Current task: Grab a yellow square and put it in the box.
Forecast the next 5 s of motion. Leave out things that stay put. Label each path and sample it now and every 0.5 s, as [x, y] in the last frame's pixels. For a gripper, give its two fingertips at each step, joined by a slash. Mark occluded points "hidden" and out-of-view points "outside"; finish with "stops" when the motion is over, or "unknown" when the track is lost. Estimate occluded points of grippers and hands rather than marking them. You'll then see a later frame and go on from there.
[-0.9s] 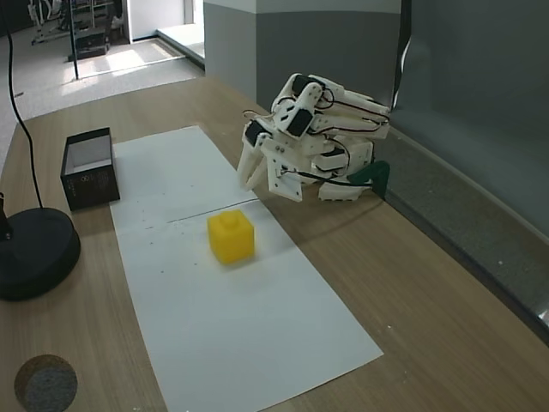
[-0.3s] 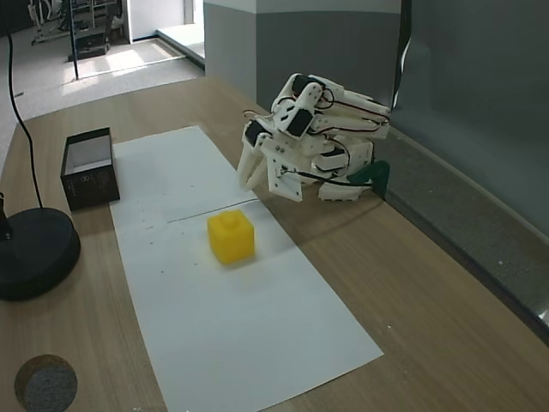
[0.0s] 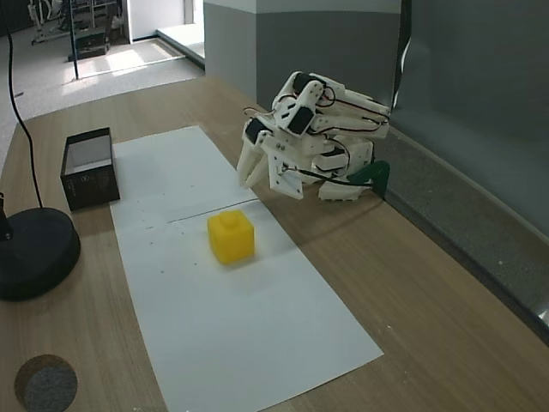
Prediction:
yellow cube block: [231, 236] [231, 236] [231, 236] [231, 236] [231, 236] [232, 234] [234, 232] [158, 128] [109, 96] [92, 129] [87, 165]
gripper: [242, 186]/[241, 186] [241, 122]/[227, 103] [256, 180]/[228, 194] [259, 194]/[223, 217] [257, 212]/[222, 234] [255, 222]/[220, 243] [244, 225]/[227, 234] [162, 139]/[143, 133] [107, 102]/[94, 92] [94, 130]/[81, 122] [102, 144]/[85, 136]

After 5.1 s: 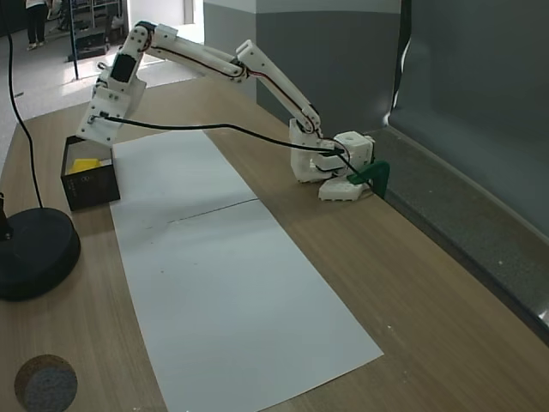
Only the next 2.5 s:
gripper: [104, 141]/[98, 139] [147, 78]/[147, 78] [237, 70]/[237, 70] [239, 90]/[239, 90] [219, 147]/[219, 147] [243, 187]/[243, 187]

